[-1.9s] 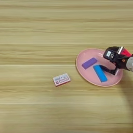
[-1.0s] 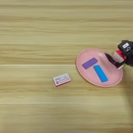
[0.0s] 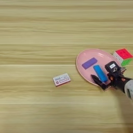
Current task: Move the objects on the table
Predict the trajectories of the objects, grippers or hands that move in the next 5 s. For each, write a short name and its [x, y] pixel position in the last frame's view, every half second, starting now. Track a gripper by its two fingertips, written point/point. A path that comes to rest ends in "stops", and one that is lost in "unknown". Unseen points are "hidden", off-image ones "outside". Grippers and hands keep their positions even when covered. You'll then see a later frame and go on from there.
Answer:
blue rectangular block: [100, 73] [99, 72] [99, 73] [100, 73] [100, 73] [100, 72] [95, 60] [81, 59] [67, 57] [59, 58] [57, 60]
black robot gripper: [91, 75]/[107, 65] [89, 73]/[104, 66] [90, 73]/[102, 66] [91, 72]/[99, 67] [92, 71]/[98, 67] [93, 70]/[99, 66] [89, 59]/[95, 55] [75, 58]/[81, 54] [61, 56]/[67, 52] [52, 57]/[58, 52] [49, 61]/[57, 55]

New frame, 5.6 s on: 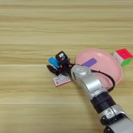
purple rectangular block: [89, 64] [89, 64] [89, 64] [89, 64] [89, 63] [88, 63] [88, 63] [88, 62] [88, 62] [91, 61] [93, 61]
black robot gripper: [47, 65]/[57, 58] [49, 52]/[64, 41] [65, 43]/[81, 33] [79, 50]/[95, 41] [82, 56]/[98, 46] [81, 58]/[96, 48] [80, 60]/[95, 49] [80, 61]/[94, 50] [81, 65]/[95, 53] [85, 65]/[99, 54] [86, 65]/[101, 55]

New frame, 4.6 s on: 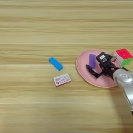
purple rectangular block: [92, 61] [93, 61] [94, 61] [94, 61] [94, 61] [94, 60] [94, 60] [91, 58] [74, 56] [56, 60] [49, 65]
black robot gripper: [86, 65]/[100, 54] [86, 65]/[101, 55] [86, 65]/[101, 56] [86, 64]/[102, 56] [87, 63]/[101, 57] [88, 62]/[99, 58] [90, 62]/[98, 59] [88, 59]/[95, 57] [71, 58]/[77, 55] [53, 62]/[59, 58] [46, 67]/[52, 63]

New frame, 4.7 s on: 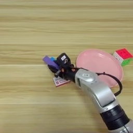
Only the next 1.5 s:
blue rectangular block: [56, 64] [56, 64] [56, 64] [58, 62]
purple rectangular block: [51, 63] [48, 67] stops
black robot gripper: [48, 65]/[53, 60] [45, 69]/[50, 64] [44, 68]/[50, 64] [42, 70]/[51, 62]

